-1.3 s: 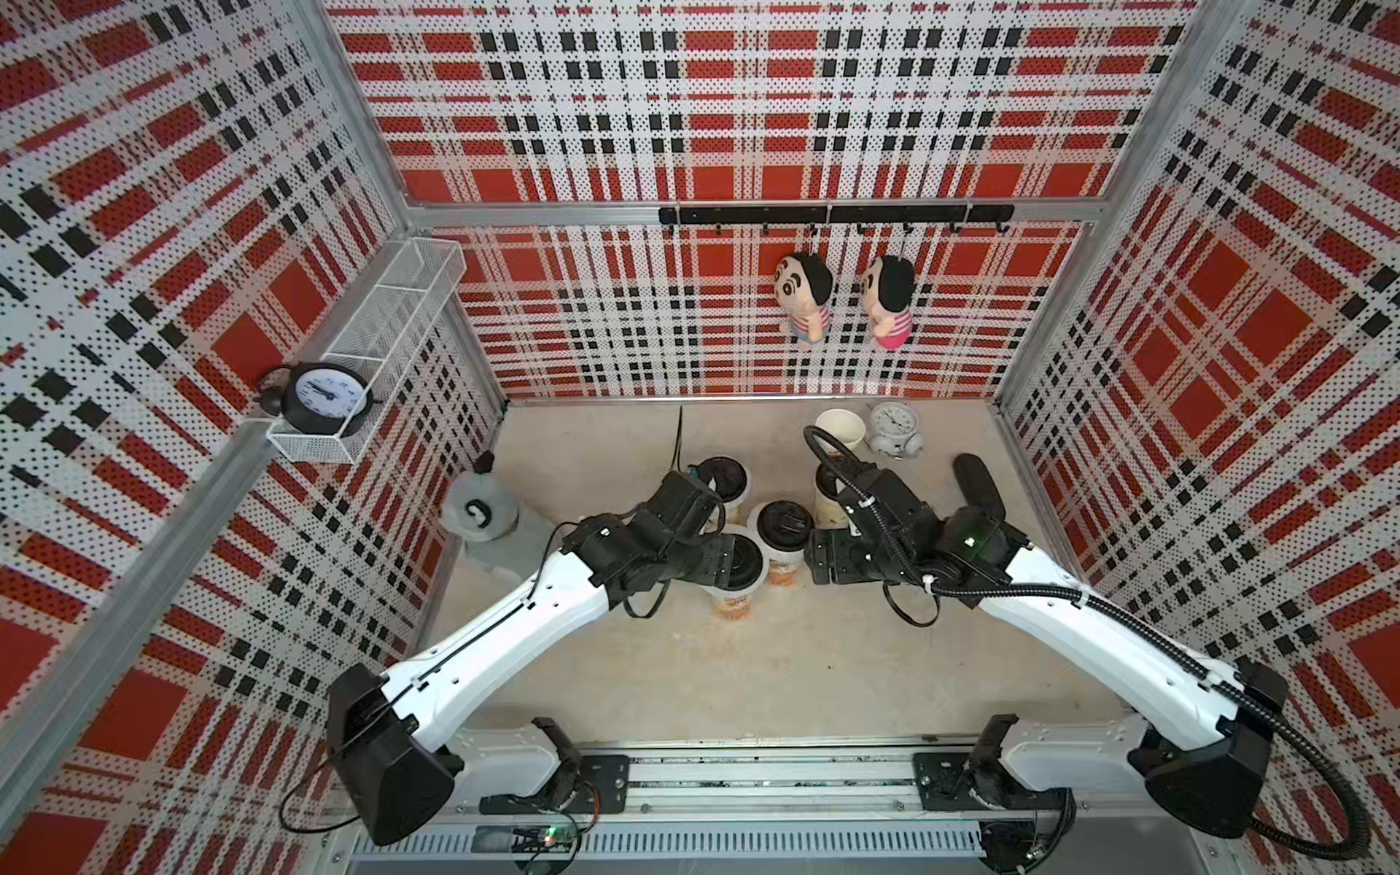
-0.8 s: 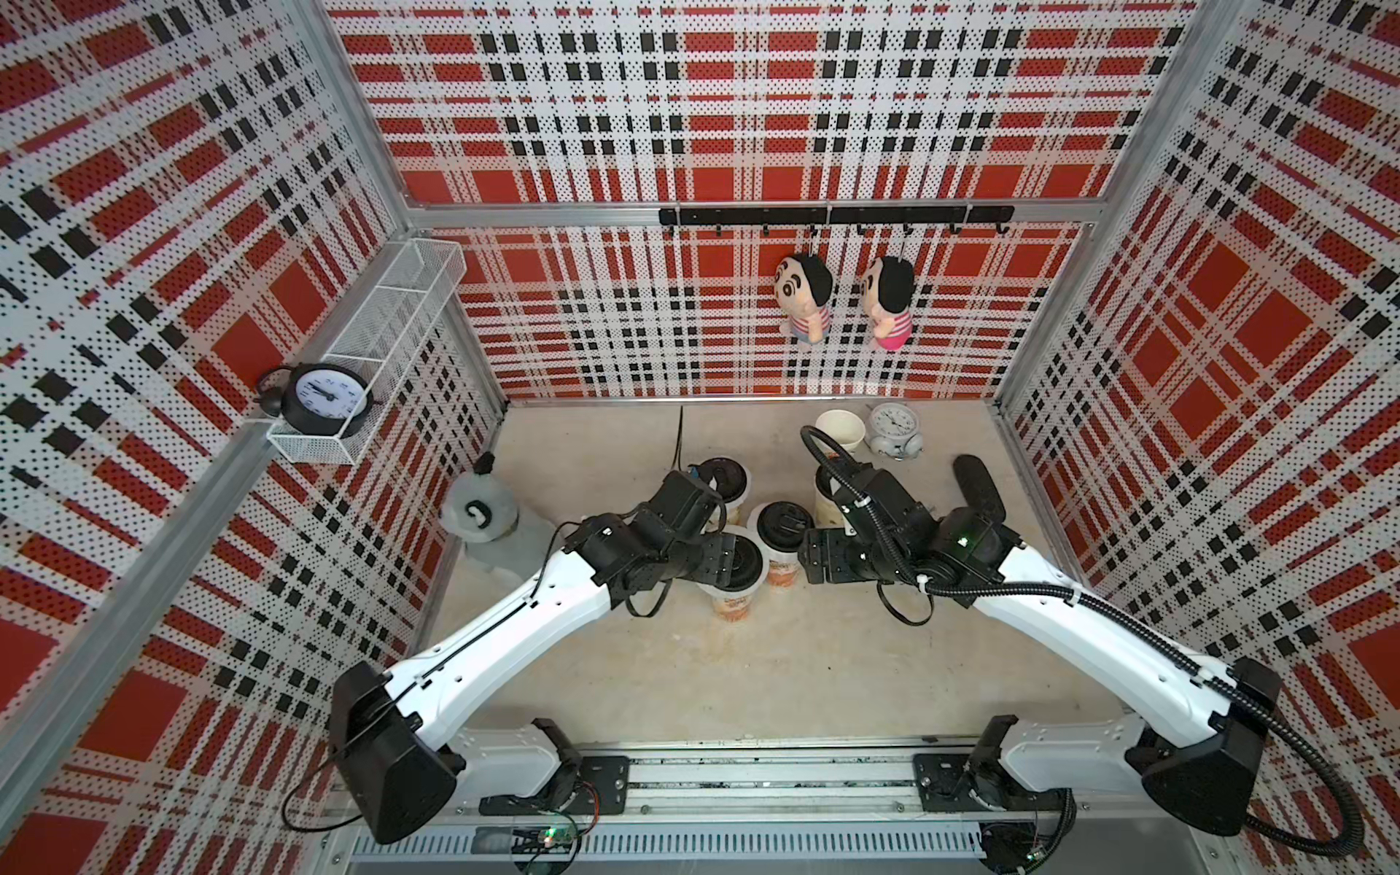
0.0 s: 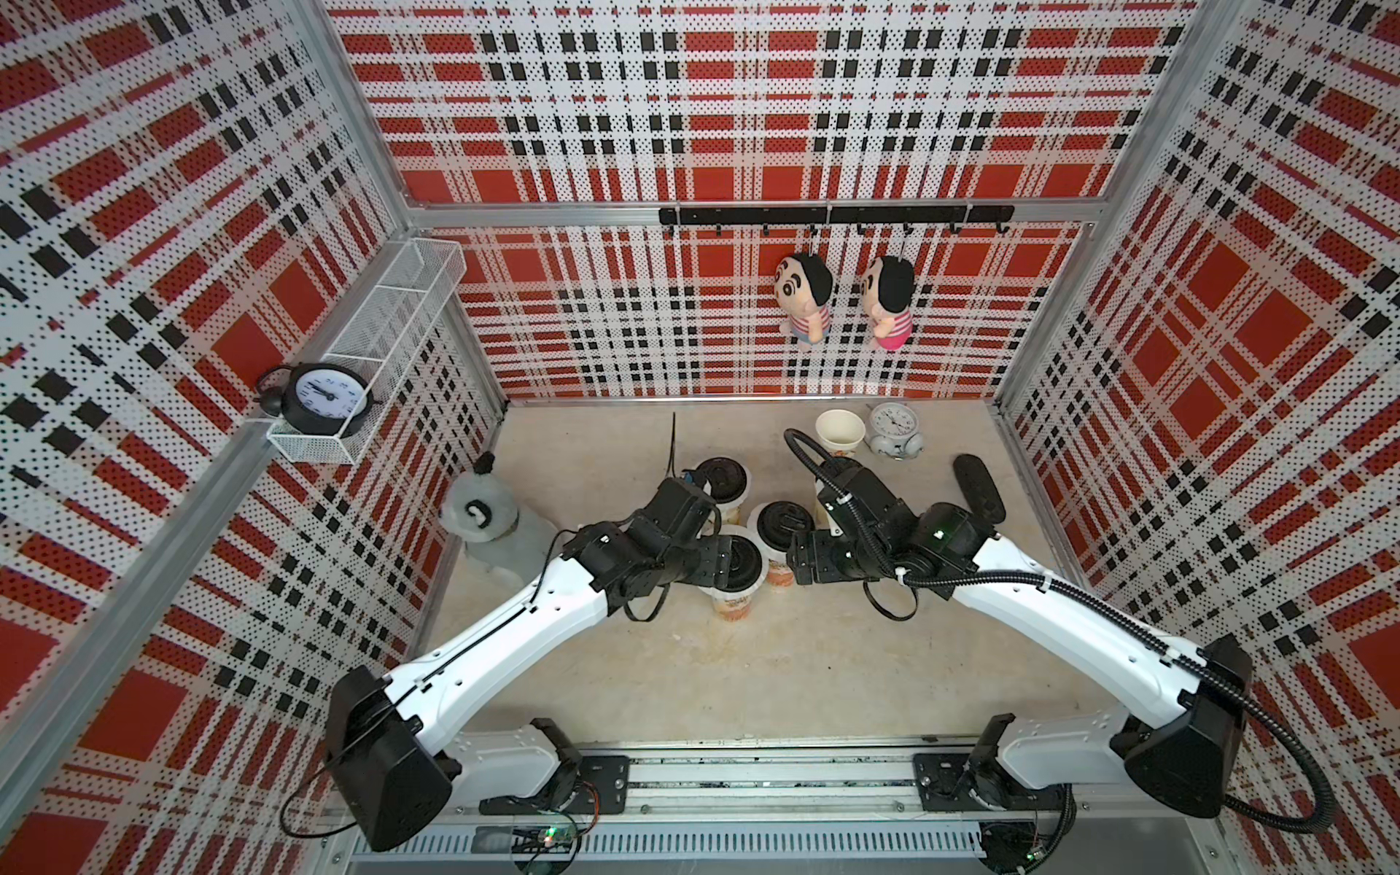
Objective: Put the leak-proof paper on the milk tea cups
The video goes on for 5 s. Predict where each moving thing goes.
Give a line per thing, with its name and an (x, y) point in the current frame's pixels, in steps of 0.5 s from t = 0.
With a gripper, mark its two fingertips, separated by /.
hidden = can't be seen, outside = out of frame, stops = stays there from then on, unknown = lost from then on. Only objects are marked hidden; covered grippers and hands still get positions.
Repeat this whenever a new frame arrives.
robot's right gripper: (788, 560)/(837, 556) (763, 564)/(802, 560) (758, 560)/(785, 558) (758, 562)/(779, 562) (758, 567)/(779, 568) (757, 566)/(780, 567) (744, 557)/(772, 555) stops

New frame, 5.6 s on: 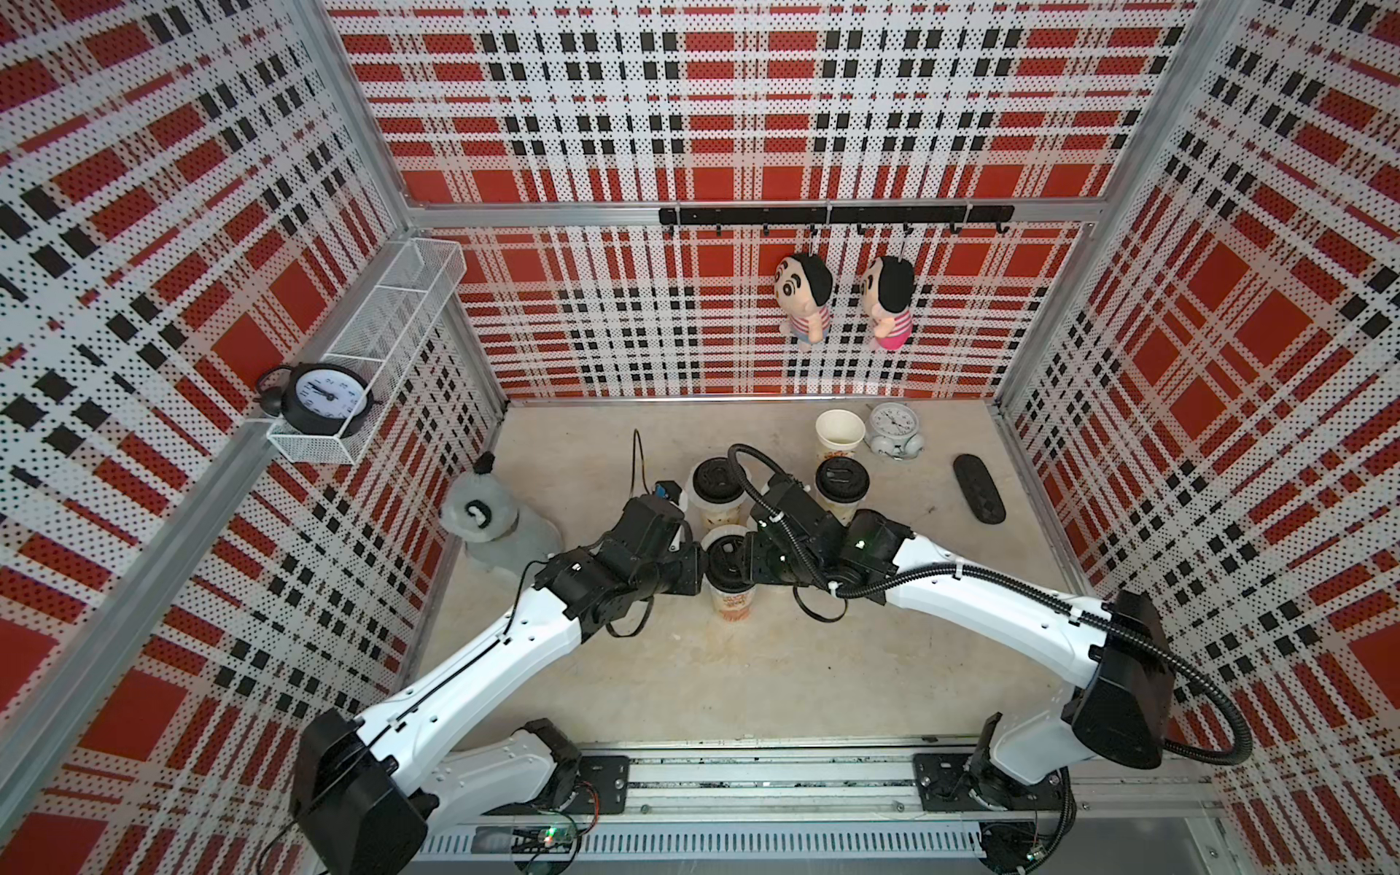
robot's left gripper: (688, 561)/(709, 562) (692, 565)/(712, 565) (695, 571)/(717, 568) (687, 571)/(711, 567) (682, 559)/(711, 555) (681, 546)/(711, 544) (690, 511)/(721, 509) (687, 527)/(717, 526) (679, 529)/(709, 527) (708, 550)/(737, 553) (705, 553)/(734, 556)
robot's right gripper: (737, 560)/(763, 561) (740, 563)/(765, 565) (744, 565)/(769, 568) (739, 564)/(763, 567) (737, 559)/(761, 562) (736, 561)/(759, 565) (735, 561)/(761, 565) (734, 561)/(770, 564) (734, 550)/(773, 552) (751, 554)/(786, 556) (765, 564)/(799, 567)

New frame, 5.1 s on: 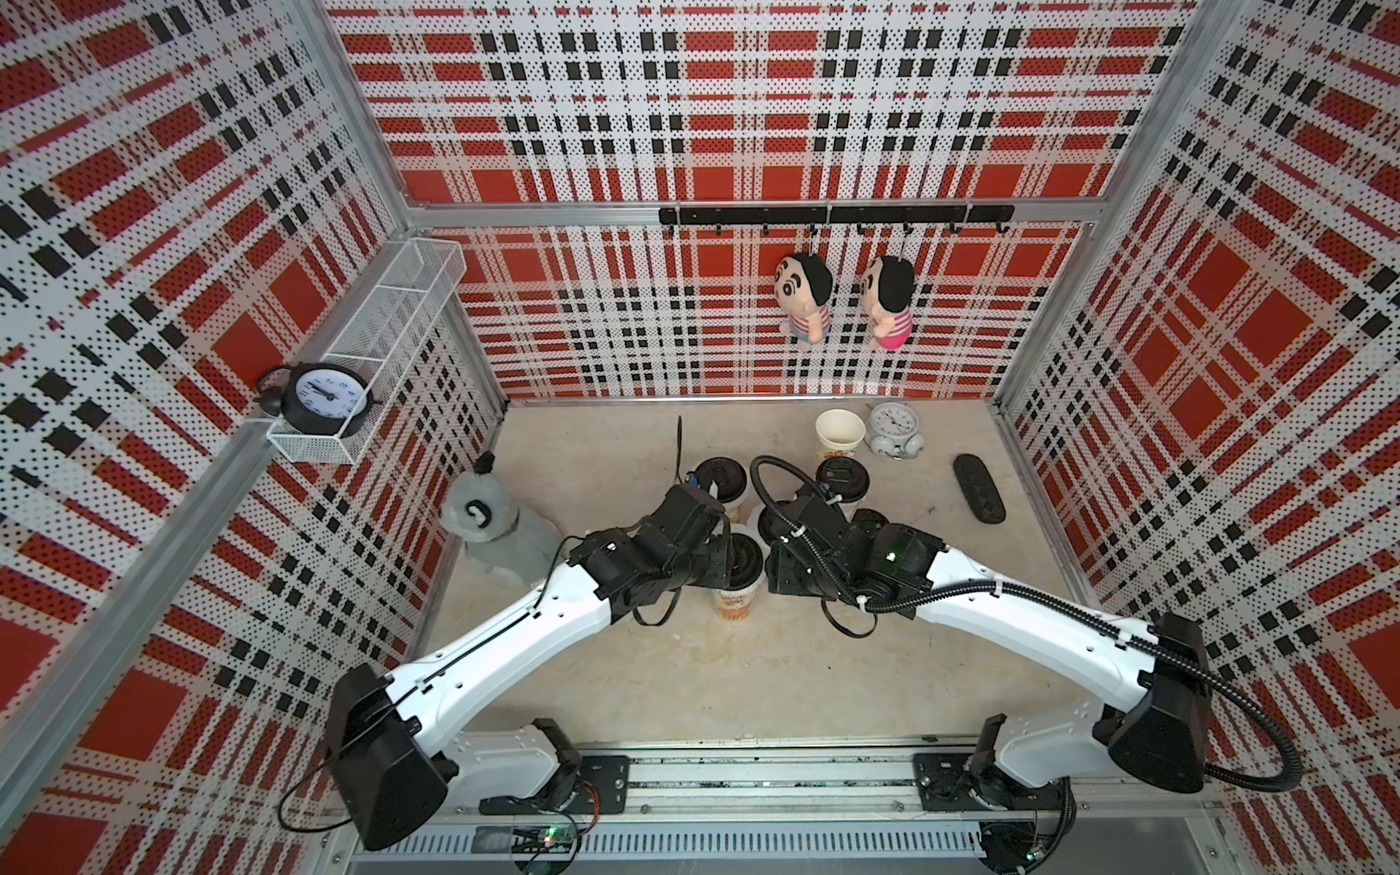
robot's right gripper: (766, 567)/(800, 569) (761, 563)/(792, 566) (759, 562)/(787, 566) (758, 571)/(782, 578) (756, 573)/(780, 581) (756, 571)/(784, 577) (754, 574)/(783, 579) (736, 588)/(764, 592) (738, 593)/(764, 598) (740, 592)/(764, 598) (763, 616)/(786, 623)

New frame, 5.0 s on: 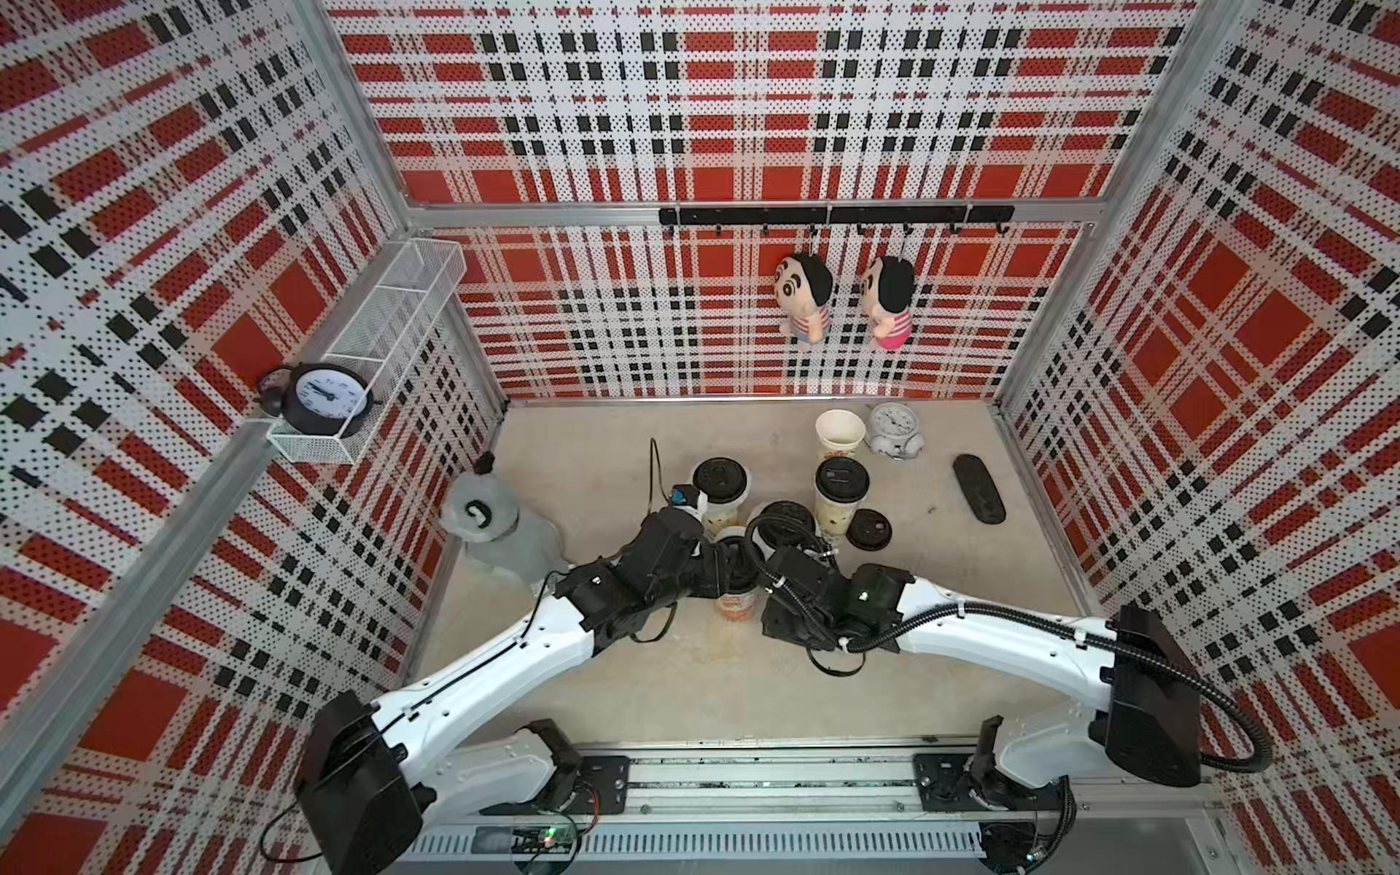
robot's right gripper: (764, 617)/(787, 624) (744, 589)/(768, 597) (736, 578)/(761, 585) (736, 581)/(759, 589) (738, 584)/(761, 591) (738, 586)/(762, 593) (739, 590)/(763, 596) (738, 593)/(761, 598) (738, 591)/(761, 598) (738, 557)/(770, 560) (760, 553)/(795, 556)

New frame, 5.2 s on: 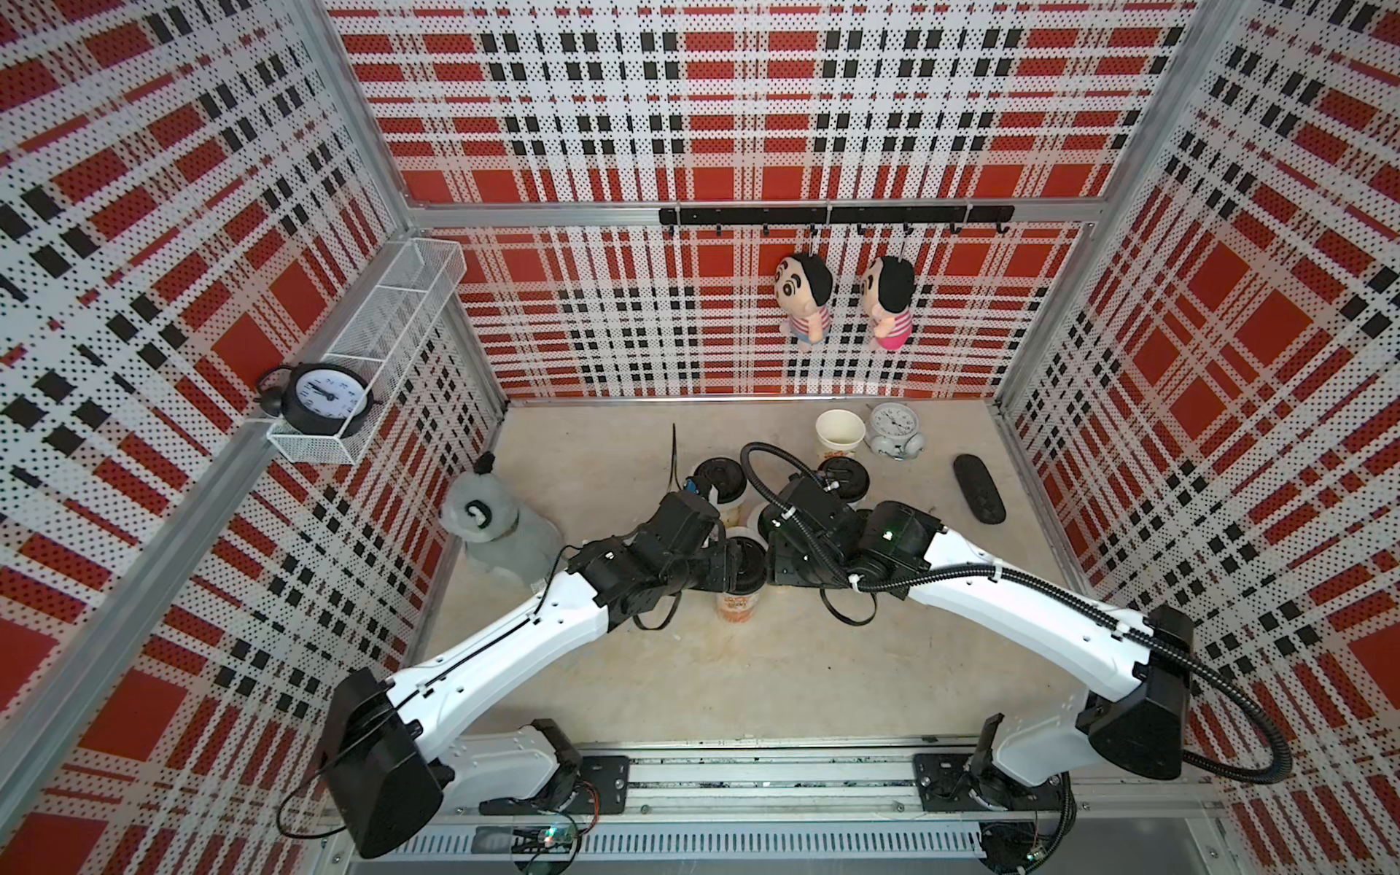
robot's left gripper: (706, 556)/(741, 559) (700, 546)/(737, 550) (689, 518)/(728, 520) (625, 511)/(662, 502) (616, 530)/(652, 519) (618, 532)/(654, 521) stops
robot's right gripper: (767, 560)/(802, 563) (780, 562)/(817, 567) (814, 531)/(855, 541) (877, 451)/(931, 467) (831, 399)/(883, 404) (825, 419)/(875, 420) stops

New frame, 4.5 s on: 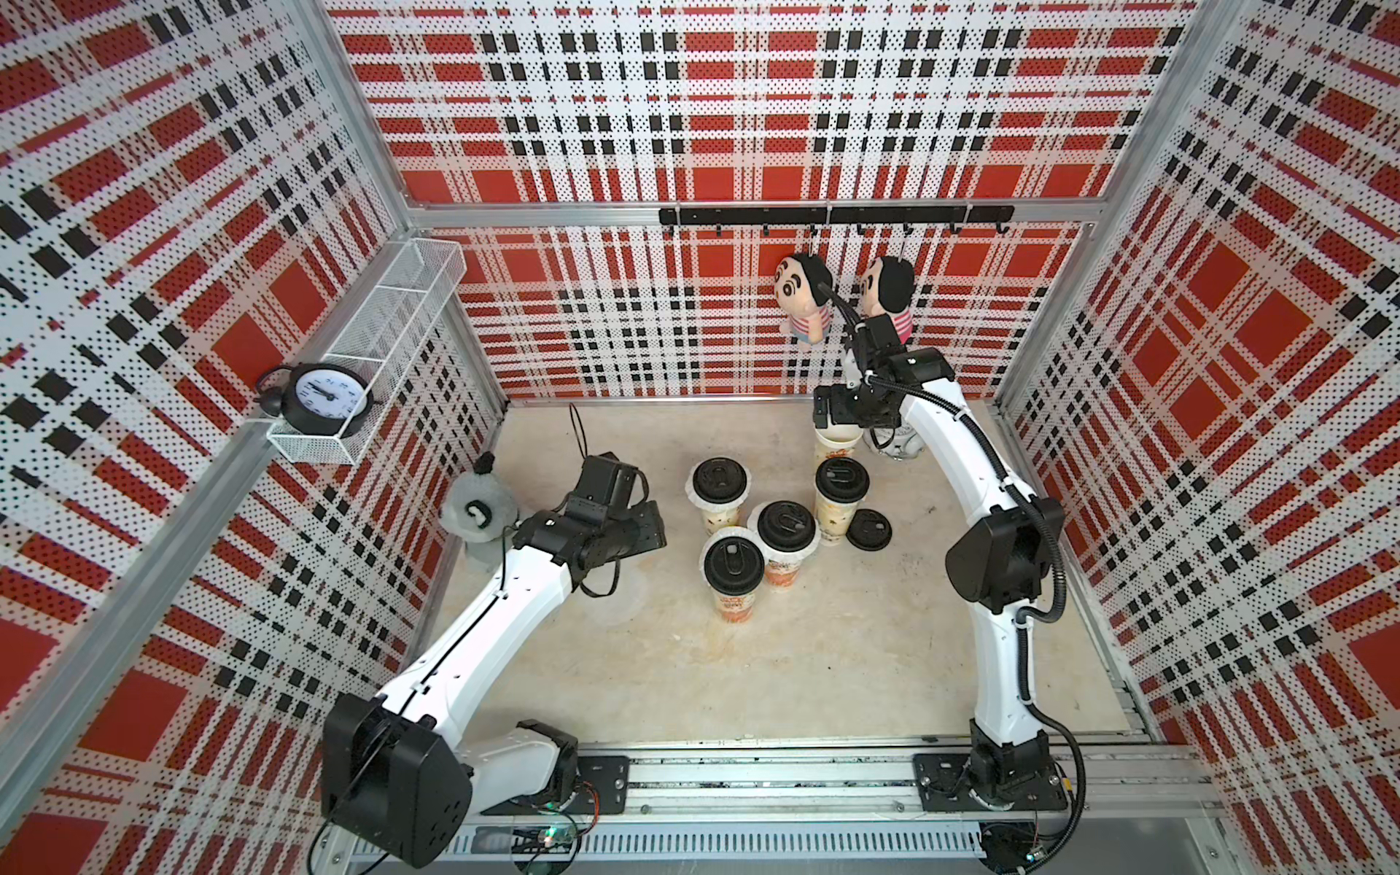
open paper milk tea cup: (838, 437) (838, 437) (838, 437) (838, 437) (839, 438) (846, 442) (901, 478) (896, 541) (831, 599) (816, 609) (810, 612)
robot's left gripper: (628, 534)/(663, 525) (629, 534)/(664, 524) (629, 534)/(664, 524) (629, 534)/(664, 525) (629, 534)/(664, 525) (629, 536)/(663, 526) (627, 538)/(661, 529) (624, 539)/(659, 530) (622, 550)/(656, 539) (616, 554)/(650, 542) (614, 564)/(647, 551)
robot's right gripper: (815, 417)/(866, 417) (815, 421)/(866, 421) (815, 426)/(865, 425) (812, 435)/(861, 434) (813, 431)/(858, 431) (825, 431)/(866, 432) (896, 438)/(941, 445) (894, 514)/(944, 517) (808, 578)/(857, 570) (797, 584)/(847, 577) (785, 596)/(842, 585)

